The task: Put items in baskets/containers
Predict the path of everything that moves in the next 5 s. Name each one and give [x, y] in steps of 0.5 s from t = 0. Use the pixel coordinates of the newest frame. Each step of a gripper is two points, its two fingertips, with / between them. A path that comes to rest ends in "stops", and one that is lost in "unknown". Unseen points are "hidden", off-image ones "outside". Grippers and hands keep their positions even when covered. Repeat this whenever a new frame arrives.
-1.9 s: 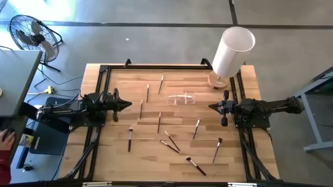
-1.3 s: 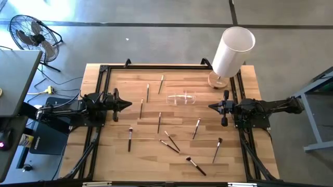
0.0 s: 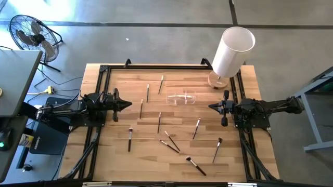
robot's right gripper: [209, 106]/[209, 106] [209, 106]/[209, 106] [209, 106]/[209, 106] [209, 106]/[209, 106] [209, 106]/[209, 106] [209, 107]/[209, 107] [204, 98]/[204, 98] [196, 100]/[196, 100] [201, 117]/[203, 117] [199, 119]/[202, 120] [199, 119]/[202, 120]

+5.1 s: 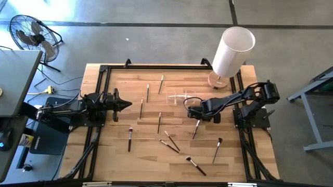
slim makeup brush: [197, 128] [196, 129] hidden hidden hidden hidden [189, 95] stops
robot's left gripper: [132, 104]/[132, 104] [132, 104]/[132, 104] [132, 104]/[132, 104] [132, 104]/[132, 104] [132, 104]/[132, 104] [132, 104]/[132, 104] [132, 104]/[132, 104] [132, 104]/[132, 104] [132, 104]/[132, 104] [137, 93]/[137, 93] [140, 91]/[140, 91]
robot's right gripper: [199, 120]/[201, 120] [198, 116]/[198, 116] [195, 85]/[195, 85] [193, 76]/[193, 76] [191, 82]/[191, 82] [190, 84]/[191, 83] [187, 85]/[189, 83] [185, 83]/[185, 83] [192, 105]/[192, 105] [203, 117]/[203, 117] [210, 115]/[210, 115]

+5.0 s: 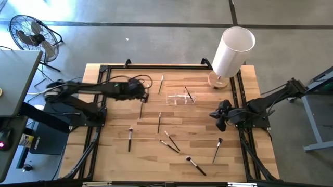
thin makeup brush: [142, 109] [142, 109] [142, 109] [142, 109] [142, 108] [145, 106] hidden hidden [170, 94] stops
robot's left gripper: [140, 91]/[140, 91] [139, 97]/[143, 98] [141, 95]/[145, 96] [140, 98]/[144, 99] [142, 100]/[142, 100] [153, 90]/[153, 90] [169, 81]/[169, 81] [171, 85]/[171, 85] [172, 102]/[172, 102] [155, 109]/[155, 109] [139, 110]/[139, 110]
robot's right gripper: [210, 115]/[210, 115] [210, 115]/[210, 115] [210, 113]/[210, 113] [210, 113]/[210, 113] [210, 113]/[210, 113] [210, 113]/[210, 113] [210, 114]/[210, 114] [210, 114]/[210, 114] [209, 113]/[209, 113] [202, 114]/[202, 114] [214, 129]/[214, 128]

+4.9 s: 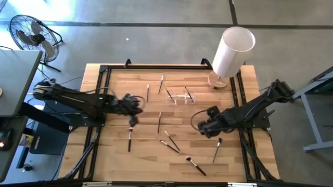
black-headed brow brush: [217, 150] [217, 150] [216, 150] [208, 142] hidden [183, 88] [183, 95] stops
robot's left gripper: [142, 111]/[142, 111] [133, 109]/[133, 109] [133, 109]/[133, 109] [133, 109]/[133, 109] [134, 106]/[134, 106] [135, 102]/[135, 102] [134, 99]/[134, 99] [133, 97]/[135, 101] [134, 100]/[137, 104] [128, 123]/[133, 124] [128, 130]/[133, 131]
robot's right gripper: [211, 124]/[211, 124] [218, 138]/[223, 138] [217, 141]/[220, 142] [205, 131]/[205, 131] [187, 98]/[187, 98] [175, 79]/[175, 78] [177, 87]/[178, 85] [181, 85]/[182, 83] [199, 107]/[200, 106] [209, 116]/[210, 116] [213, 116]/[213, 116]

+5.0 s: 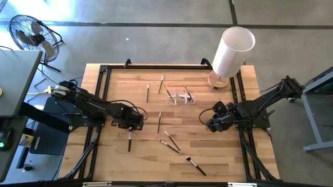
thick makeup brush: [130, 139] [129, 139] [158, 108] [177, 84] [183, 92] stops
robot's left gripper: [128, 130]/[133, 131] [133, 127]/[133, 127] [167, 99]/[167, 99] [183, 78]/[183, 78] [188, 88]/[188, 88] [187, 84]/[187, 86] [184, 86]/[185, 89] [171, 122]/[171, 122] [147, 128]/[147, 128] [133, 123]/[133, 123] [132, 124]/[132, 124]
robot's right gripper: [213, 116]/[213, 116] [213, 115]/[213, 115] [207, 119]/[207, 119] [198, 117]/[198, 117] [197, 112]/[197, 112] [197, 112]/[197, 112] [197, 117]/[197, 117] [196, 116]/[196, 116] [180, 117]/[180, 117] [168, 125]/[168, 125] [166, 131]/[168, 129]

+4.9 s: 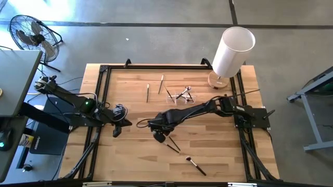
long makeup brush: [172, 141] [172, 141] hidden hidden hidden hidden [192, 89] [190, 93] stops
robot's left gripper: [132, 124]/[132, 124] [131, 124]/[131, 124] [131, 125]/[131, 125] [131, 125]/[131, 125] [133, 122]/[133, 122] [136, 114]/[136, 114] [137, 105]/[137, 105] [138, 95]/[140, 97] [149, 75]/[153, 78] [148, 77]/[152, 79] [148, 84]/[152, 86]
robot's right gripper: [166, 131]/[168, 129] [165, 133]/[167, 131] [166, 132]/[167, 131] [165, 127]/[165, 127] [185, 116]/[185, 116] [194, 94]/[194, 94] [192, 82]/[192, 82] [192, 88]/[193, 86] [196, 88]/[198, 85] [200, 90]/[201, 89] [200, 90]/[201, 89]

